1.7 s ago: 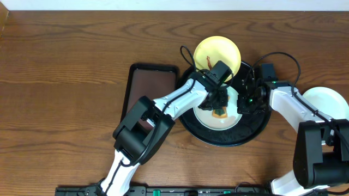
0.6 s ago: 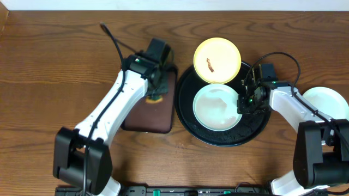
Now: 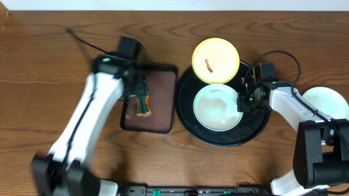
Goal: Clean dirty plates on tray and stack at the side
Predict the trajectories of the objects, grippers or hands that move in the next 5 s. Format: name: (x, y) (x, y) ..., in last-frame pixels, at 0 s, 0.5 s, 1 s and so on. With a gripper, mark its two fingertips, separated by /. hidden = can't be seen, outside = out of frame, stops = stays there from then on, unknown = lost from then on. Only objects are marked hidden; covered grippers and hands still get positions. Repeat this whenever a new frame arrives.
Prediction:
pale green plate: (218, 107) (206, 93) (169, 77) (154, 73) (151, 73) (152, 72) (152, 73) (153, 73) (153, 73) (152, 73) (150, 73)
robot's left gripper: (118, 95)/(139, 91) (92, 99)/(118, 90) stops
robot's right gripper: (241, 106)/(241, 106) (239, 95)/(239, 95) (194, 63)/(194, 63) (168, 61)/(168, 61) (171, 60)/(171, 60) (171, 59)/(171, 59) (168, 61)/(168, 61) (166, 63)/(166, 63) (167, 63)/(167, 63) (165, 65)/(165, 65) (164, 63)/(164, 63)

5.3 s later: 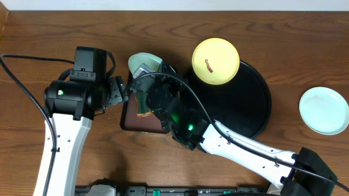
pale green plate: (149, 72) (157, 76) (174, 73) (186, 68) (221, 75) (273, 93) (325, 110) stops
yellow plate: (215, 61) (215, 61) (215, 61) (215, 61) (215, 61) (215, 61) (215, 61) (220, 68) (226, 74) (231, 81) (231, 81)
robot's right gripper: (164, 63)/(164, 63) (172, 67)/(172, 67) (188, 71)/(188, 71) (230, 55)/(230, 55) (234, 64)/(234, 64) (342, 103)/(342, 103) (347, 115)/outside (272, 69)/(279, 73) (224, 76)/(226, 76) (232, 99)/(232, 99) (258, 77)/(266, 79)

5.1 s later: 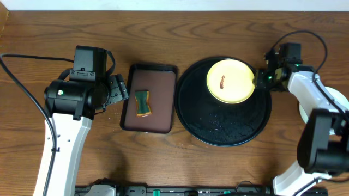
green and yellow sponge: (143, 103) (143, 103) (143, 103) (143, 103) (143, 107) (172, 105) (219, 99) (218, 103) (204, 98) (194, 86) (165, 85)
yellow plate: (231, 81) (227, 90) (223, 98) (222, 100) (222, 100) (222, 100) (222, 100) (222, 100) (216, 100) stops
robot's left gripper: (92, 97)/(118, 88) (102, 100)/(127, 91) (110, 107)/(133, 99) (134, 107)/(146, 104) (141, 106)/(142, 106) (168, 86)/(169, 86) (219, 97)/(220, 97) (214, 102)/(215, 102) (192, 96)/(193, 96) (177, 86)/(178, 87) (154, 75)/(156, 75)
robot's right gripper: (254, 81)/(260, 82) (252, 91)/(252, 91) (244, 99)/(248, 100) (245, 98)/(248, 99) (245, 99)/(248, 99) (246, 99)/(247, 99) (244, 99)/(245, 99) (244, 100)/(245, 100) (239, 101)/(240, 101) stops

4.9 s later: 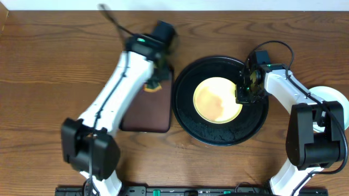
green and yellow sponge: (154, 83) (210, 95) (205, 97) (207, 91) (154, 85) (143, 101) stops
yellow plate: (218, 100) (218, 100) (218, 100) (218, 100) (218, 100) (218, 100) (209, 88) (182, 81) (154, 79) (153, 74) (159, 70)
robot's left gripper: (149, 78)/(150, 77) (210, 91)/(211, 91) (197, 94)/(198, 94) (188, 86)/(189, 87) (145, 79)/(146, 79) (138, 99)/(141, 99) (104, 89)/(127, 80) (94, 90)/(117, 80) stops
robot's right gripper: (241, 102)/(241, 102) (241, 101)/(241, 101) (241, 102)/(241, 102) (240, 102)/(240, 102) (241, 101)/(241, 101) (241, 101)/(241, 101) (241, 94)/(241, 94) (199, 67)/(199, 67) (169, 64)/(169, 64) (170, 62)/(170, 62) (169, 59)/(169, 59)

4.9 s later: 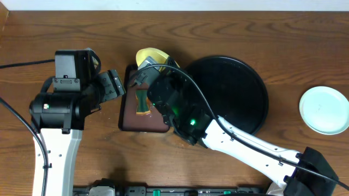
yellow plate: (158, 70) (160, 69) (161, 70) (162, 73) (192, 74) (282, 80) (317, 100) (325, 109) stops
robot's right gripper: (170, 59)/(170, 59) (170, 58)/(170, 58) (171, 59)/(171, 59) (174, 63)/(174, 63) (209, 65)/(209, 65) (319, 90)/(319, 90) outside (330, 84)/(337, 96) (275, 93)/(306, 94) (275, 108)/(309, 110) (268, 117)/(301, 119)

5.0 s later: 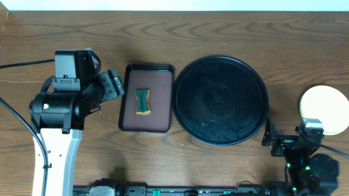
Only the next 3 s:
robot's left gripper: (93, 91)/(117, 80) (93, 91)/(117, 80) (93, 91)/(117, 80) (91, 94)/(115, 84) (91, 107)/(113, 101) (101, 114)/(121, 109) (101, 114)/(121, 110)
robot's right gripper: (268, 117)/(301, 119) (264, 110)/(295, 113) stops

